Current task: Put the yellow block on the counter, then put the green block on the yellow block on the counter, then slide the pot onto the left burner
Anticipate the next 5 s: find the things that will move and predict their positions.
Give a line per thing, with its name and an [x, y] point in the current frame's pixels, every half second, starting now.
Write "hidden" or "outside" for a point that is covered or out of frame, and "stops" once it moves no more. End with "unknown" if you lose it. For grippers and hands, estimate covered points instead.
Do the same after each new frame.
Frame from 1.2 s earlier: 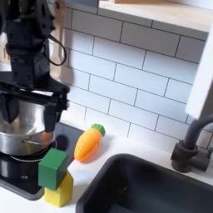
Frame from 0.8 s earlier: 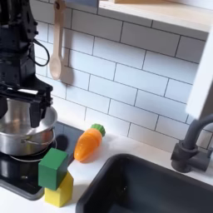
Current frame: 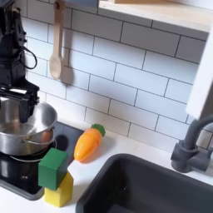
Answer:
stainless steel pot: [24, 126] [24, 126] [22, 126] [16, 127] [11, 125] [8, 122] [7, 120] stops
gripper: [11, 109] [10, 118] [7, 125] outside outside outside outside outside outside outside outside

